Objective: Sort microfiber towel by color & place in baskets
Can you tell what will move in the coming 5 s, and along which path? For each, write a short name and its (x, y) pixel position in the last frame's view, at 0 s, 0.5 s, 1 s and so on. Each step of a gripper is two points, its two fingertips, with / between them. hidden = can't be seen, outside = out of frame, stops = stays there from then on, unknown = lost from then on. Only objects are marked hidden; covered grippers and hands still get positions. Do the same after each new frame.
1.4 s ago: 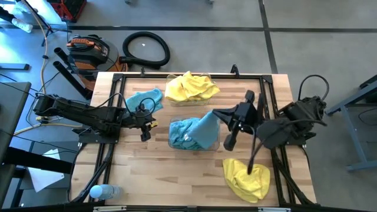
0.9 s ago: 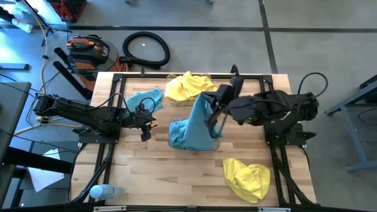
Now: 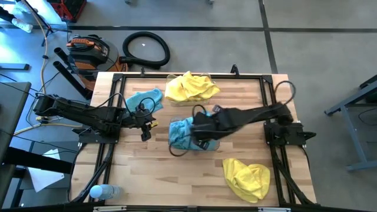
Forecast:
robot's left gripper: (156, 120)/(157, 125) (156, 120)/(157, 125) (156, 120)/(157, 125) (156, 120)/(157, 125) (156, 120)/(157, 125) (156, 120)/(157, 125) (156, 120)/(158, 125) (156, 115)/(158, 119) (149, 101)/(153, 103) (140, 101)/(144, 103) (140, 108)/(142, 109)
robot's right gripper: (205, 126)/(205, 126) (206, 138)/(206, 138) (205, 137)/(205, 137) (203, 136)/(205, 133) (213, 134)/(214, 132) (227, 126)/(227, 126) (233, 127)/(234, 126) (233, 126)/(233, 125) (235, 123)/(235, 123) stops

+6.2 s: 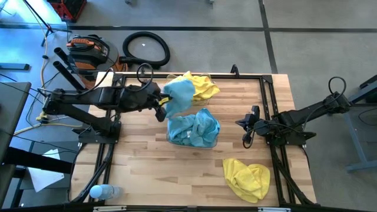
blue microfiber towel: (178, 97) (195, 111) (204, 116) (203, 119) (200, 123) (199, 125) stops
robot's left gripper: (171, 96)/(171, 96) (191, 106)/(191, 106) (201, 109)/(201, 109) (195, 117)/(195, 117) (200, 132)/(200, 132) (201, 135)/(201, 136) (201, 132)/(202, 136) (199, 122)/(200, 127) (194, 123)/(194, 128) (195, 127)/(195, 131) (193, 126)/(194, 130)

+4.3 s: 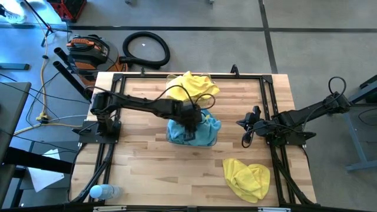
yellow microfiber towel: (247, 180) (247, 180) (247, 180) (247, 180) (247, 180) (247, 180) (247, 180) (247, 180) (247, 181) (246, 178) (241, 150)
robot's left gripper: (196, 124)/(196, 129) (192, 127)/(193, 131) (193, 122)/(193, 127) (182, 117)/(183, 122) (164, 105)/(166, 110) (158, 99)/(159, 104) stops
robot's right gripper: (237, 123)/(237, 123) (237, 123)/(237, 123) (237, 123)/(237, 123) (237, 123)/(237, 123) (237, 127)/(237, 127) (245, 144)/(245, 144) (256, 166)/(257, 165) (245, 170)/(253, 164) (242, 184)/(247, 173) (243, 174)/(244, 174) (245, 150)/(245, 150)

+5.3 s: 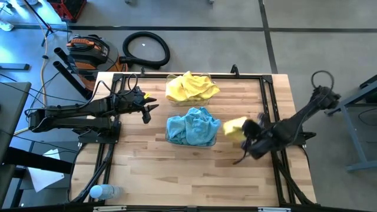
yellow microfiber towel: (237, 130) (216, 97) (196, 85) (192, 86) stops
robot's right gripper: (242, 130)/(242, 129) (228, 94)/(228, 94) (201, 76)/(201, 76) (188, 85)/(188, 85) (187, 95)/(188, 94) (185, 91)/(188, 88) (181, 79)/(184, 76) (187, 87)/(191, 84) (186, 90)/(189, 87) (185, 85)/(188, 81) (190, 85)/(193, 81)

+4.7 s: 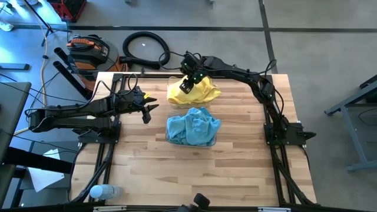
robot's left gripper: (157, 100)/(159, 104) (157, 100)/(159, 104) (157, 101)/(158, 105) (163, 106)/(164, 110) (161, 110)/(162, 115) (153, 112)/(154, 117) (149, 115)/(149, 120) (149, 118)/(149, 123) (149, 120)/(149, 120) stops
robot's right gripper: (185, 86)/(188, 82) (191, 84)/(194, 80) (203, 85)/(206, 81) (228, 99)/(231, 95) (234, 108)/(238, 104) (234, 108)/(238, 104) (234, 108)/(238, 105) (234, 108)/(237, 104) (230, 114)/(230, 114) (228, 122)/(228, 122) (233, 124)/(233, 124)

